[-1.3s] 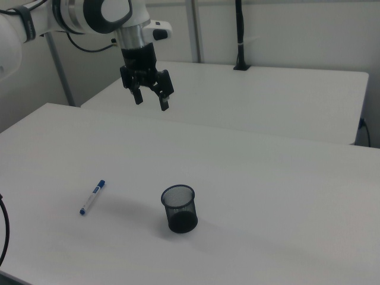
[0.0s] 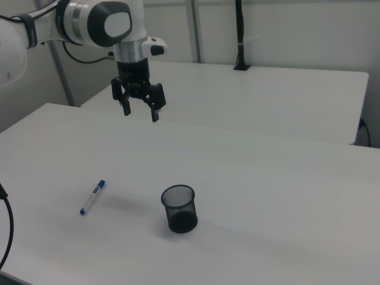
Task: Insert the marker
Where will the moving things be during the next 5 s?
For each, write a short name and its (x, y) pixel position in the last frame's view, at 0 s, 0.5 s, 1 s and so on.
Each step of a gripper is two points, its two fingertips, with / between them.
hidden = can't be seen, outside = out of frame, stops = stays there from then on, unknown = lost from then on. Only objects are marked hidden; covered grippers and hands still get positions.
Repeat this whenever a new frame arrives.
blue and white marker: (93, 197) (93, 197) (93, 197) (93, 197) (93, 197) (91, 198) (105, 187) (130, 168) (155, 149) (166, 158) (176, 172)
gripper: (156, 121)/(130, 115) (147, 129)/(120, 124) (115, 148)/(90, 146) (111, 172)/(89, 171) (104, 188)/(87, 187) (99, 189)/(94, 189) (102, 178)/(97, 178) (128, 136)/(123, 135) (162, 125)/(157, 124) (197, 150)/(192, 149) (199, 166)/(193, 165)

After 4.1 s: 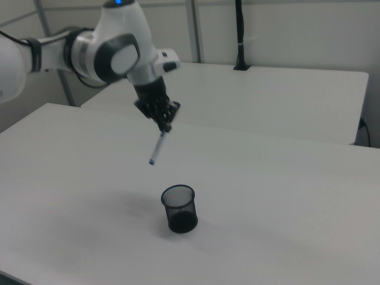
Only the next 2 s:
blue and white marker: (159, 145) (168, 160) (177, 174) (183, 188) (181, 200)
gripper: (168, 129)/(163, 128) (201, 153)/(196, 152) (196, 167)/(191, 165) (193, 167)/(183, 164) (186, 158)/(159, 151)

